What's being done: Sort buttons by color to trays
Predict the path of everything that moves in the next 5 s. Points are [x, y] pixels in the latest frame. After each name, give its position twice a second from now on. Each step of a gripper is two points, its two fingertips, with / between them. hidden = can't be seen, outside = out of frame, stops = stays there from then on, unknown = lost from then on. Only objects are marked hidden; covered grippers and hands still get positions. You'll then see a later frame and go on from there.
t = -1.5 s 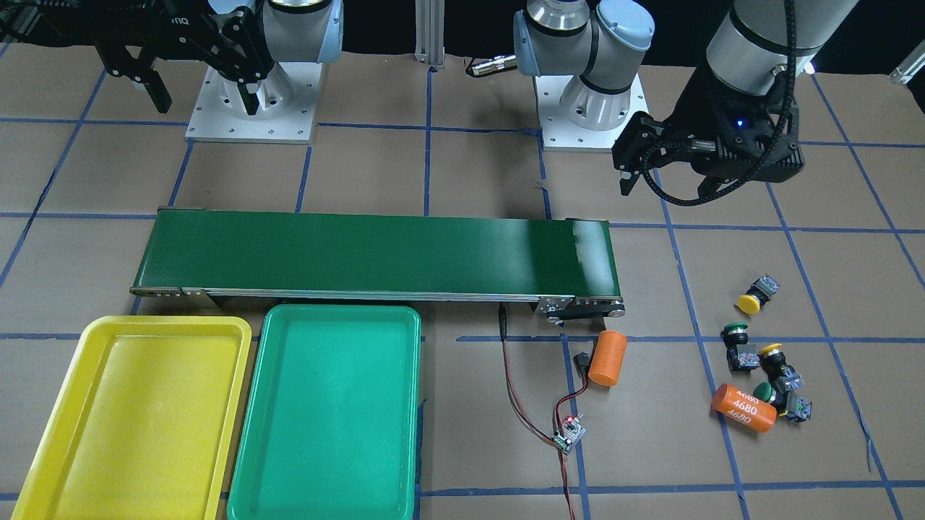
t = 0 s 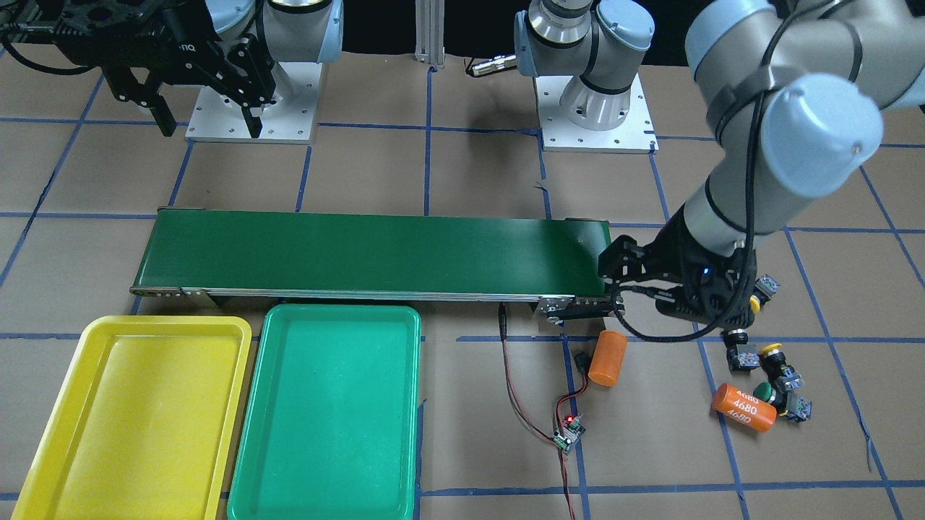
plain orange cylinder: [608, 357] [607, 359] [606, 361] [605, 365] [606, 370] [611, 373] [612, 367] [612, 352] [579, 314] [548, 281] [546, 273]
robot's left gripper: [673, 299]/[609, 286] [653, 362]/[597, 341] [656, 370]/[606, 350] [650, 372]/[601, 356] [643, 372]/[594, 358] [631, 371]/[584, 357] [621, 368]/[596, 360] [636, 359]/[609, 347] [587, 317]/[567, 294] [559, 287]/[549, 262] [559, 279]/[551, 254]

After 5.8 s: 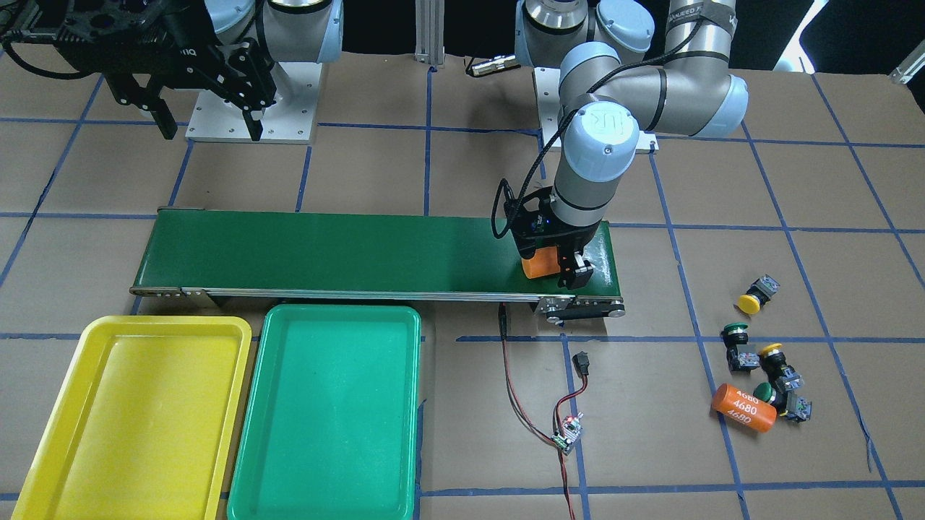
plain orange cylinder: [543, 261] [533, 255] [522, 250] [512, 245] [501, 243] [491, 243] [480, 243] [468, 243] [457, 243] [446, 243] [435, 243]
orange cylinder marked 4680: [744, 407] [744, 407] [744, 407] [744, 407] [743, 407] [742, 405] [744, 405] [742, 403] [687, 353] [632, 303] [580, 259]
robot's left gripper: [561, 281]/[548, 247] [581, 289]/[557, 245] [677, 304]/[638, 260] [745, 368]/[704, 320] [755, 425]/[721, 373] [747, 421]/[716, 371] [751, 427]/[720, 377] [749, 426]/[723, 388] [704, 384]/[685, 356] [611, 308]/[598, 281] [568, 277]/[556, 252]

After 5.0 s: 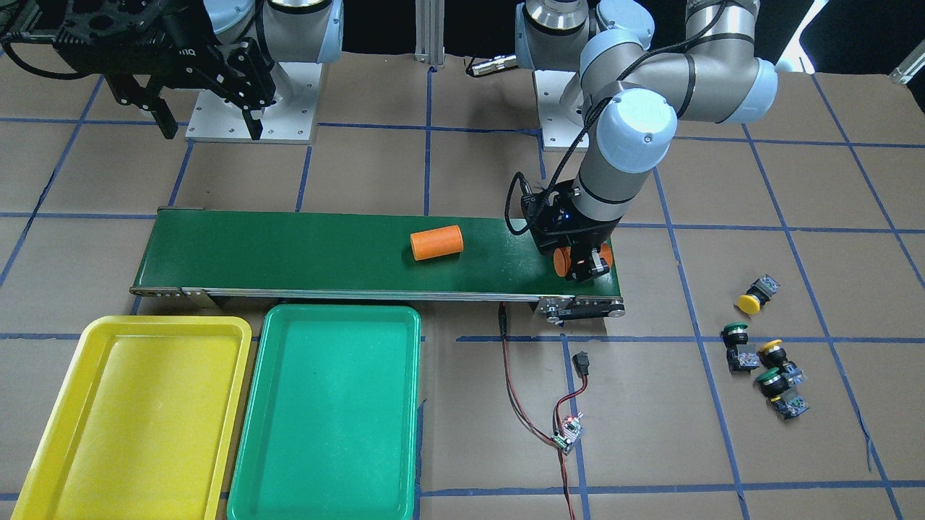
plain orange cylinder: [437, 243] [426, 243] [414, 242] [403, 242] [391, 241] [380, 241] [368, 241] [356, 241] [344, 240] [333, 240] [323, 240]
orange cylinder marked 4680: [582, 259] [556, 261] [543, 256] [531, 249] [520, 246] [510, 248] [499, 248] [487, 247] [476, 247] [465, 247] [454, 247]
yellow push button: [757, 295] [757, 295] [757, 295] [757, 295] [757, 295] [757, 295] [761, 295] [765, 295] [728, 280] [677, 264] [603, 257]
robot's left gripper: [570, 278]/[559, 252] [571, 289]/[547, 247] [605, 283]/[575, 241] [742, 295]/[696, 263] [795, 310]/[750, 287] [772, 313]/[732, 291] [770, 305]/[732, 285] [770, 298]/[751, 289] [755, 279]/[735, 270] [680, 261]/[660, 256] [609, 247]/[588, 245]

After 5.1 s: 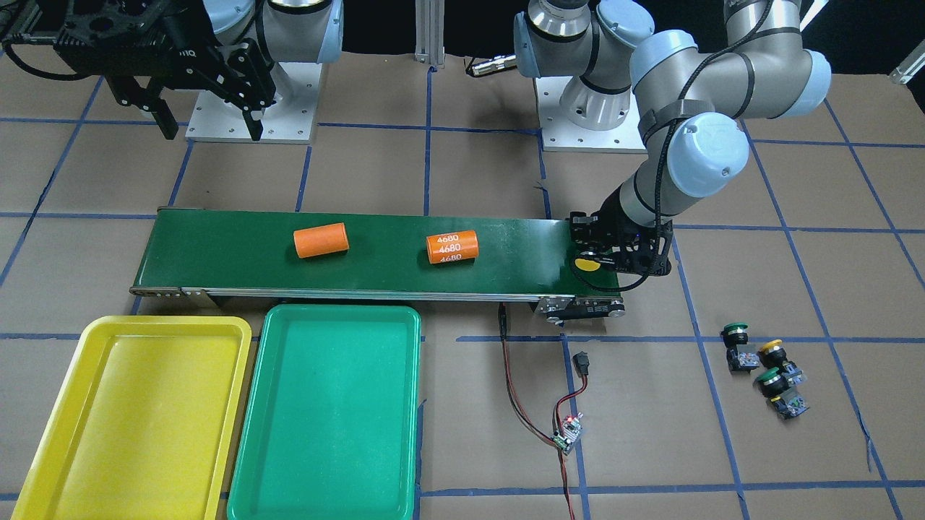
plain orange cylinder: [321, 240] [311, 240] [301, 240] [291, 239] [280, 238] [270, 238] [260, 237] [250, 237] [240, 237] [229, 237] [219, 237]
orange cylinder marked 4680: [452, 247] [443, 247] [433, 247] [423, 246] [414, 246] [403, 246] [393, 246] [383, 246] [373, 245] [362, 245] [352, 244]
yellow push button: [590, 256] [579, 259] [569, 260] [559, 257] [549, 256] [539, 256] [529, 256] [520, 256] [510, 255] [500, 255] [490, 254]
green push button: [739, 347] [739, 347] [739, 347] [739, 347] [739, 347] [739, 347] [739, 347] [739, 347] [735, 343] [724, 331] [707, 316]
robot's left gripper: [601, 247]/[581, 244] [590, 249]/[568, 248] [647, 270]/[596, 270] [738, 323]/[686, 324] [778, 362]/[730, 362] [787, 364]/[739, 364] [777, 348]/[732, 350] [762, 322]/[719, 327] [757, 334]/[716, 340] [742, 334]/[722, 336] [709, 303]/[692, 304]

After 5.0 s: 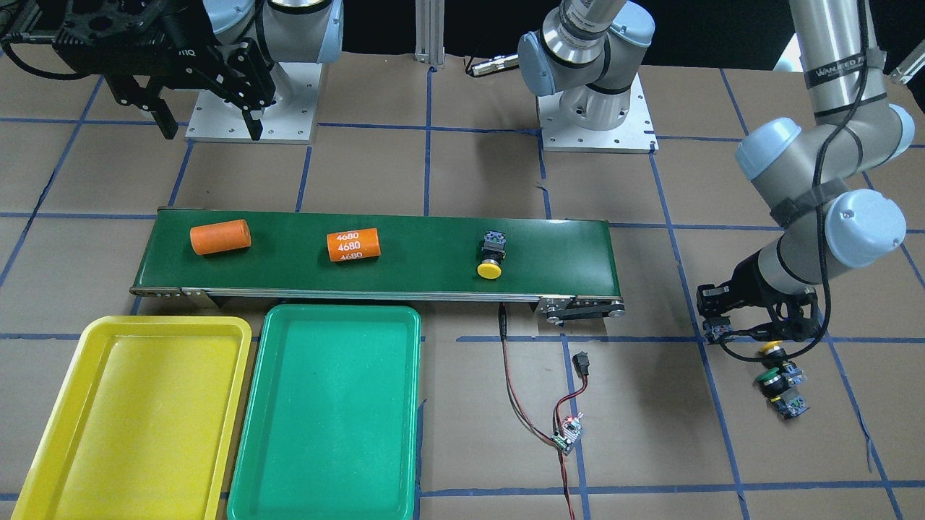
plain orange cylinder: [220, 237] [209, 236] [199, 235] [188, 235] [178, 234] [167, 234] [157, 233] [139, 240] [112, 258] [85, 276] [82, 277]
orange cylinder marked 4680: [353, 244] [343, 244] [333, 244] [323, 243] [312, 243] [302, 243] [291, 243] [280, 242] [269, 242] [258, 241] [248, 241]
yellow push button: [491, 254] [481, 254] [470, 254] [461, 254] [451, 254] [440, 254] [430, 254] [421, 253] [409, 253] [398, 253] [388, 252]
green push button: [714, 319] [641, 285] [573, 253] [563, 251] [553, 250] [544, 250] [534, 250] [523, 250] [513, 250] [502, 250] [492, 250]
yellow push button: [782, 361] [782, 361] [782, 361] [782, 361] [782, 361] [782, 361] [782, 361] [775, 353] [759, 331] [743, 309] [691, 293]
robot's left gripper: [714, 309]/[697, 310] [632, 256]/[615, 255] [588, 241]/[568, 239] [642, 257]/[590, 255] [743, 325]/[689, 325] [795, 352]/[744, 347] [803, 352]/[754, 344] [796, 359]/[750, 351] [779, 348]/[759, 345] [741, 301]/[720, 299] [645, 254]/[623, 254]

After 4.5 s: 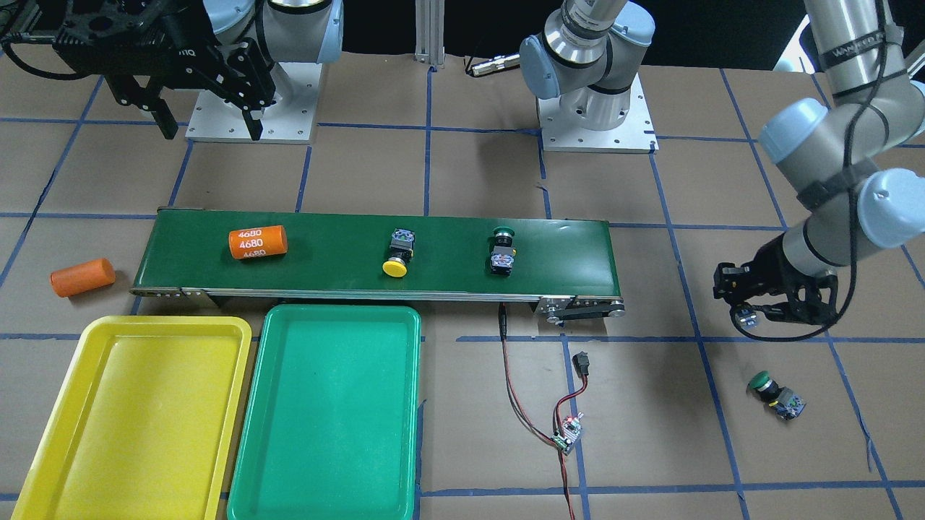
orange cylinder marked 4680: [257, 241] [247, 241] [236, 241] [226, 241] [215, 241] [204, 240] [193, 240] [182, 240] [172, 240] [162, 241] [152, 244]
yellow push button: [397, 253] [387, 252] [377, 252] [367, 251] [357, 251] [346, 251] [336, 251] [326, 251] [316, 251] [306, 252] [297, 253]
green push button: [502, 250] [492, 250] [481, 250] [471, 250] [461, 249] [450, 249] [440, 248] [431, 248] [421, 248] [412, 248] [402, 248]
yellow push button: [741, 308] [687, 292] [633, 276] [578, 260] [565, 257] [553, 255] [541, 253] [532, 252] [522, 252] [513, 251] [503, 251]
green push button: [776, 396] [776, 396] [776, 396] [776, 396] [776, 396] [776, 396] [776, 396] [776, 396] [776, 396] [756, 378] [712, 342]
robot's left gripper: [734, 297]/[714, 295] [636, 251]/[614, 251] [584, 242]/[563, 240] [583, 249]/[555, 245] [640, 269]/[587, 267] [749, 340]/[698, 346] [786, 376]/[741, 387] [791, 380]/[747, 391] [788, 386]/[746, 397] [773, 385]/[751, 388] [725, 338]/[705, 340]
robot's right gripper: [255, 135]/[177, 134] [256, 135]/[178, 135] [256, 135]/[178, 135] [256, 135]/[178, 135] [256, 135]/[178, 135] [256, 136]/[178, 135] [255, 136]/[178, 135] [272, 142]/[201, 140] [299, 218]/[240, 211] [312, 234]/[260, 227] [317, 247]/[266, 242]

